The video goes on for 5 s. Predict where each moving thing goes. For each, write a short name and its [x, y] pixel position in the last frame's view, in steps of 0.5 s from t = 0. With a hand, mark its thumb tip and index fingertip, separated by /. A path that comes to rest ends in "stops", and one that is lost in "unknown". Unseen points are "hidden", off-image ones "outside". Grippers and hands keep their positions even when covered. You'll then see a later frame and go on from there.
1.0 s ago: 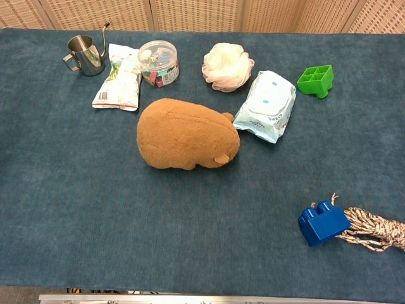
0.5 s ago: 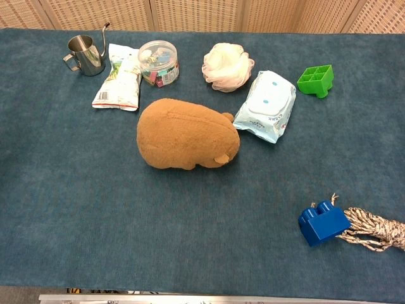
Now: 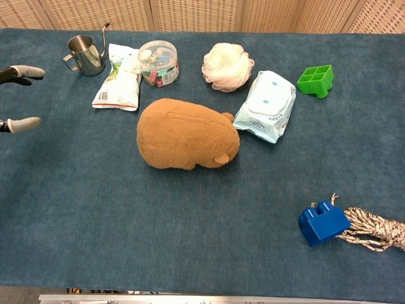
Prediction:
white five-fingered robot hand: [40, 120]/[44, 73] [88, 85]/[116, 72] [137, 95]/[160, 83] [165, 110]/[181, 89] [171, 118]/[182, 91] [165, 110]/[174, 81] [176, 118]/[184, 85] [177, 120]/[181, 85] [173, 111]/[177, 77] [183, 116]/[186, 79] [186, 125]/[187, 89]

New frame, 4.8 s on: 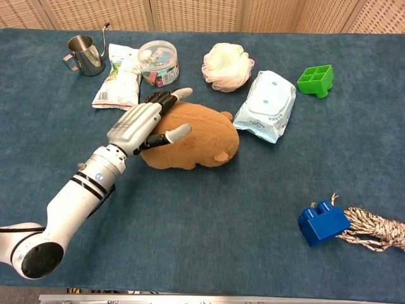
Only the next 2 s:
white five-fingered robot hand: [190, 127]/[192, 91] [180, 122]/[179, 87] [166, 107]/[164, 71] [113, 84]/[108, 44] [38, 99]/[29, 43]

